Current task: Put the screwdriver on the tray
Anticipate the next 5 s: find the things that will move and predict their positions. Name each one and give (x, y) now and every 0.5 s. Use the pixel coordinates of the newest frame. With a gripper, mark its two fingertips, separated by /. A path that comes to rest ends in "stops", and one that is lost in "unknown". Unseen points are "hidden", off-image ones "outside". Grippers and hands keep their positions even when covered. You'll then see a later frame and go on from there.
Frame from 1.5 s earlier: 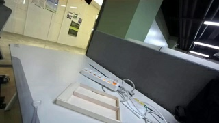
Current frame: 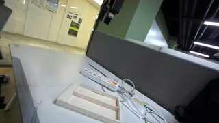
gripper: (106, 23)/(100, 20) (122, 46)/(117, 42) (123, 56)/(121, 51) (137, 68)/(135, 60) (154, 108)/(151, 92) outside/(147, 106) outside/(147, 113) outside/(147, 115) outside outside outside

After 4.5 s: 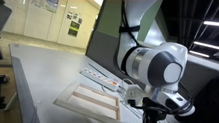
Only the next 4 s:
screwdriver with clear and red handle: hidden hidden hidden (137, 122) (130, 113) (117, 108) (112, 106) (109, 106) (107, 105)
gripper: outside outside outside outside (132, 116)/(131, 112) (118, 109)/(117, 105) (113, 110)/(112, 106) (112, 115)/(110, 105) (115, 109)/(112, 97)

